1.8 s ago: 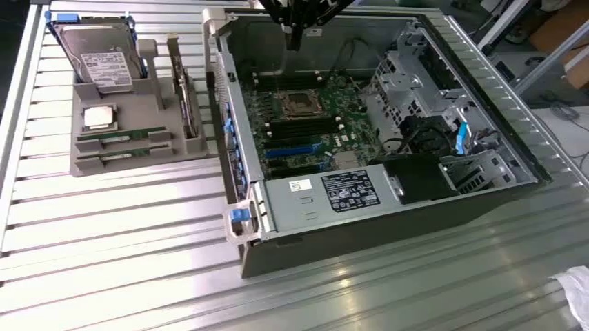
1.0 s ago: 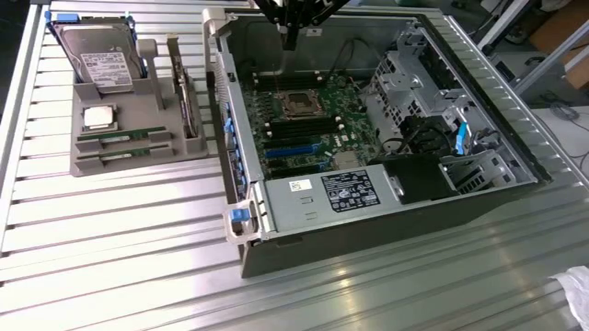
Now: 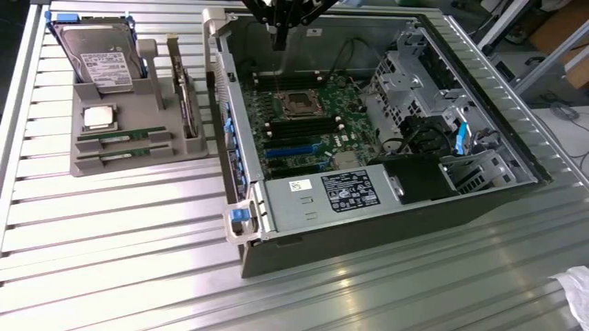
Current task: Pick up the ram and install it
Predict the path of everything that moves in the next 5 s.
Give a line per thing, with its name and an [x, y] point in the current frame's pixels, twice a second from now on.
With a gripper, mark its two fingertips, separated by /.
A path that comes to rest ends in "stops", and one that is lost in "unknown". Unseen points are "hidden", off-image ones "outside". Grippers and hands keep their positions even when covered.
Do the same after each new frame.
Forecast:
gripper: [259, 100]/[259, 100] [254, 100]/[254, 100] [242, 100]/[242, 100] [236, 99]/[236, 99] [229, 99]/[228, 99] [224, 99]/[223, 99] [217, 99]/[216, 99] [211, 98]/[211, 98] [207, 98]/[207, 98] [203, 98]/[202, 98] [198, 98]/[197, 98]

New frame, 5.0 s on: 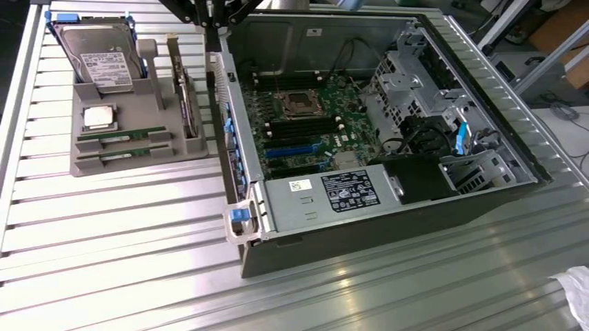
gripper: [198, 98]/[197, 98] [192, 98]/[191, 97] [187, 97]/[187, 97] [181, 97]/[181, 97] [178, 97]/[177, 97] [173, 97]/[173, 97] [169, 97]/[169, 97] [166, 96]/[166, 96] [164, 96]/[164, 96] [161, 96]/[161, 96] [159, 96]/[159, 96]

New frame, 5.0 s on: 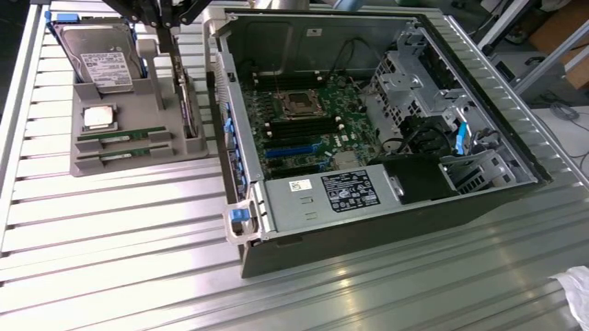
gripper: [159, 96]/[159, 96] [157, 96]/[156, 96] [155, 96]/[155, 96] [152, 96]/[151, 96] [145, 96]/[145, 96] [135, 95]/[135, 95] [130, 95]/[130, 95] stops

